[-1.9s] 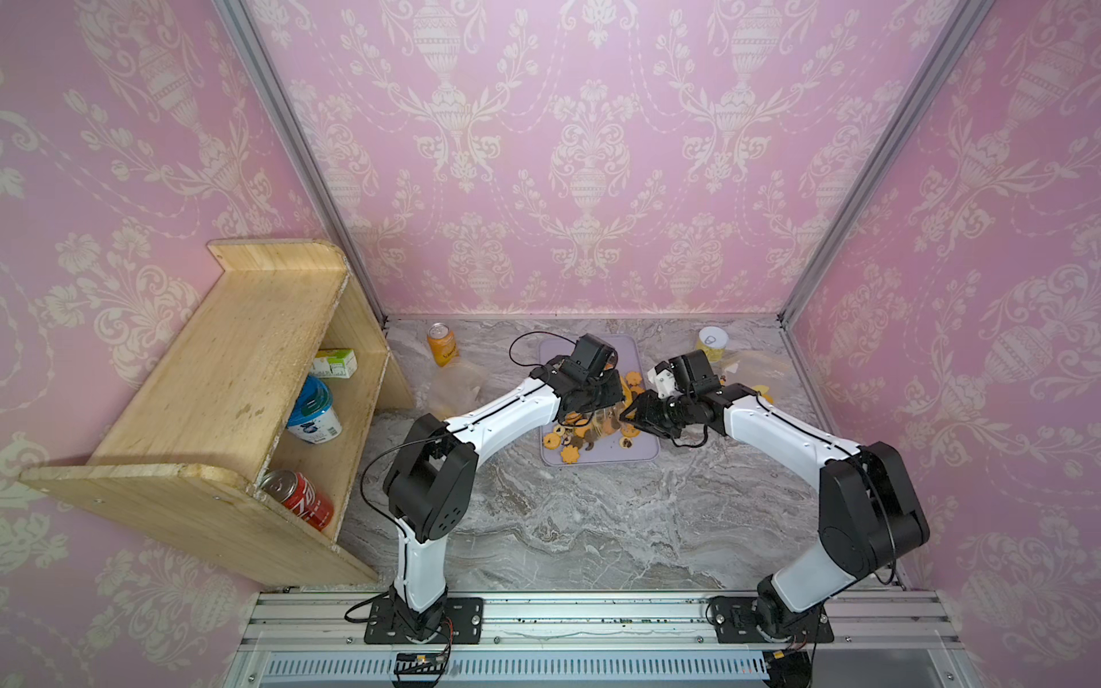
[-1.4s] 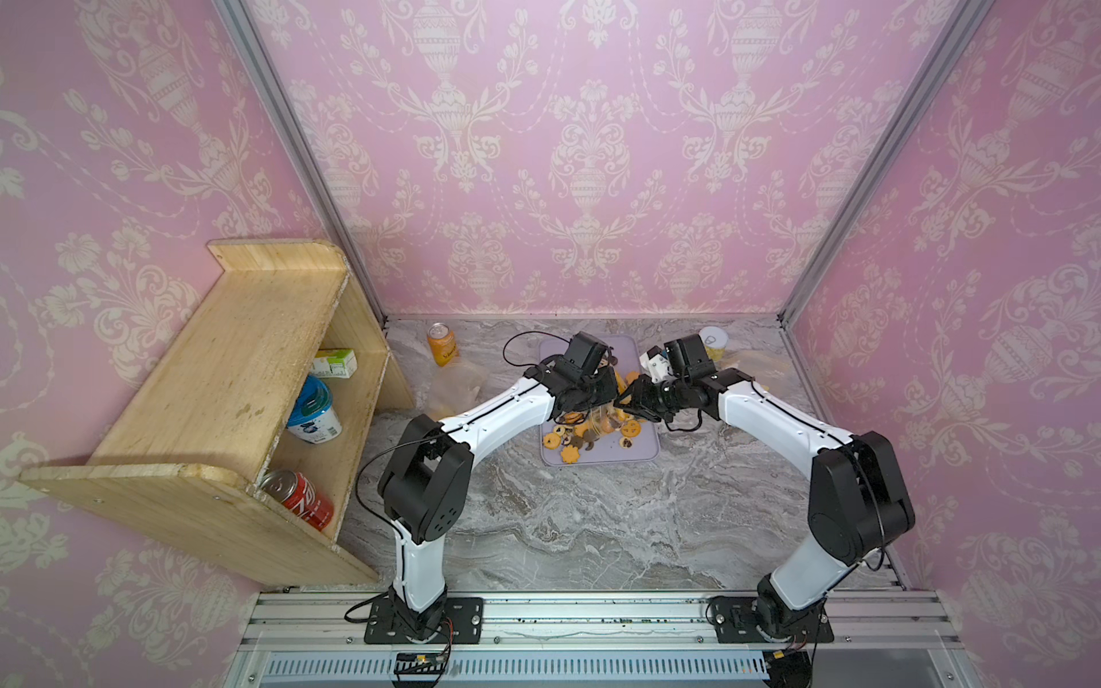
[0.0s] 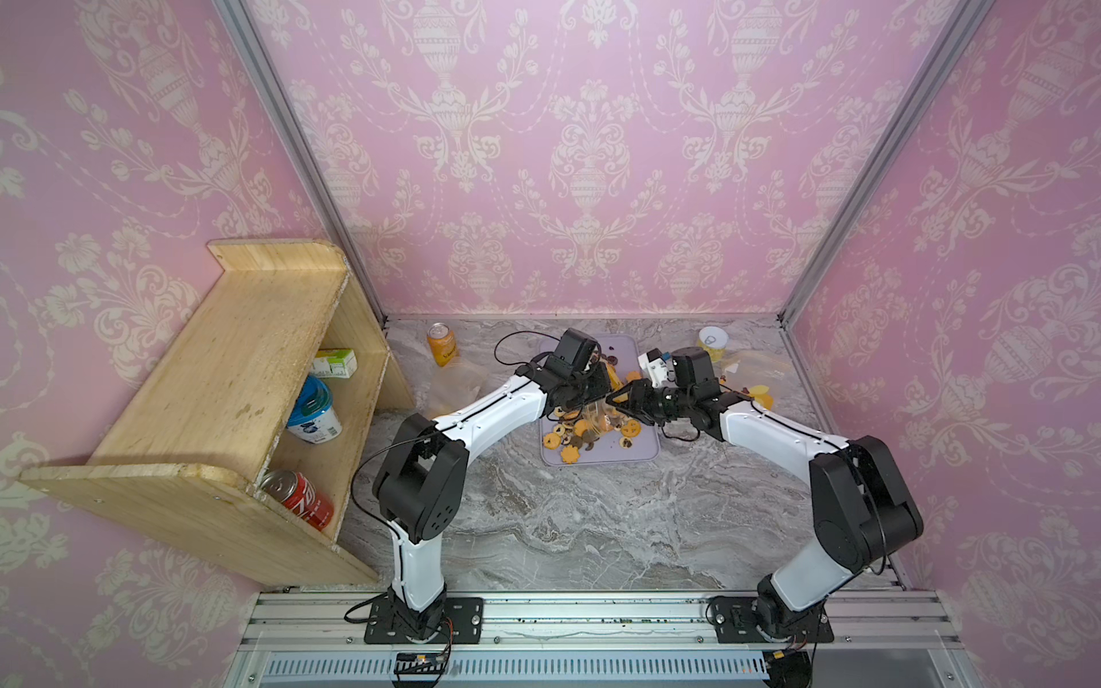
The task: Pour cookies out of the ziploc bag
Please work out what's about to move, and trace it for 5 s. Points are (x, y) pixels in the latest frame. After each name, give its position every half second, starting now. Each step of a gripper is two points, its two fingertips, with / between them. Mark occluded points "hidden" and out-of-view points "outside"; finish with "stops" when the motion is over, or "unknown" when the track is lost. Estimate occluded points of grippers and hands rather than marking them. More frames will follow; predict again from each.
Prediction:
robot's left gripper: (606, 387)/(607, 387) (604, 386)/(604, 386) (604, 386)/(604, 386) (604, 386)/(604, 386) (604, 386)/(605, 386) (605, 386)/(605, 386) (597, 389)/(615, 380) (549, 398)/(582, 378) (535, 415)/(568, 394) stops
robot's right gripper: (607, 399)/(617, 406) (612, 412)/(627, 413) (608, 417)/(620, 415) (621, 414)/(622, 414) (629, 399)/(637, 398) (616, 406)/(640, 404) (625, 401)/(626, 401) (626, 385)/(627, 385) (626, 368)/(626, 368) (624, 382)/(624, 382) (626, 377)/(626, 377)

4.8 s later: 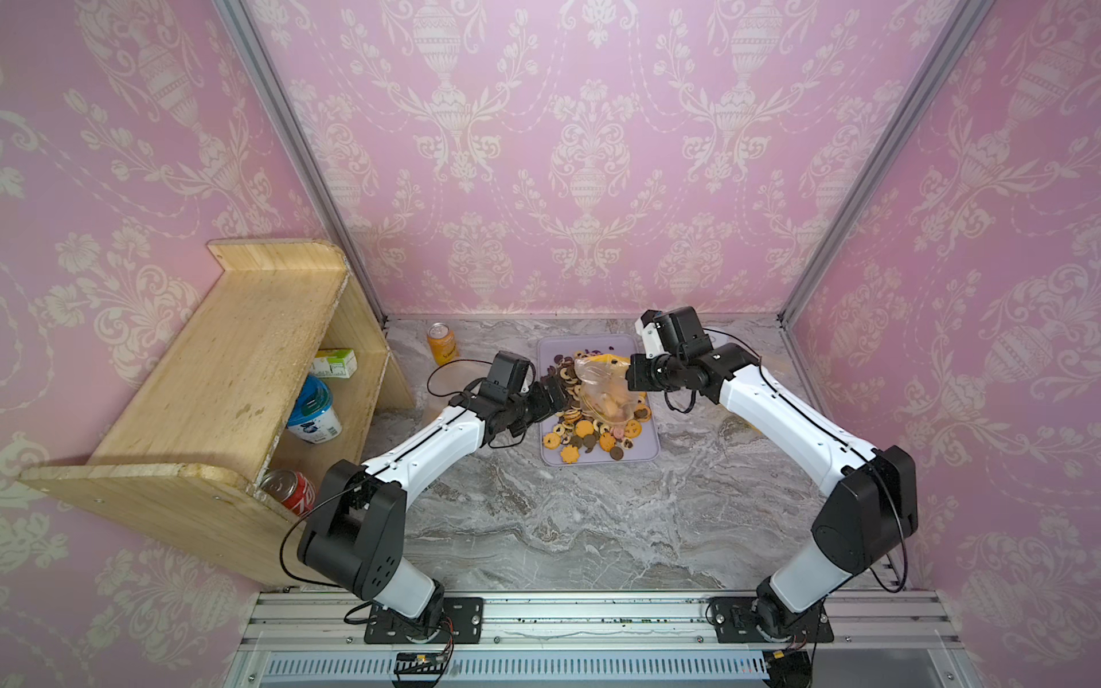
clear ziploc bag: (602, 389) (602, 392) (602, 394) (597, 394) (600, 380) (599, 382) (609, 380) (635, 370) (716, 420) (722, 436) (721, 436)
robot's left gripper: (536, 417)/(569, 397) (536, 420)/(568, 400) (536, 420)/(569, 400) (536, 420)/(569, 400) (536, 421)/(569, 401) (536, 421)/(568, 401) (535, 421)/(568, 400) (530, 423)/(563, 404) (509, 428)/(545, 410) (447, 429)/(490, 412) (412, 428)/(459, 424)
robot's right gripper: (626, 375)/(627, 375) (624, 381)/(624, 381) (624, 385)/(625, 385) (618, 386)/(619, 386) (625, 373)/(625, 372) (616, 393)/(617, 393) (616, 385)/(616, 385) (661, 372)/(661, 372) (727, 446)/(728, 447) (740, 427)/(767, 462) (731, 434)/(772, 450)

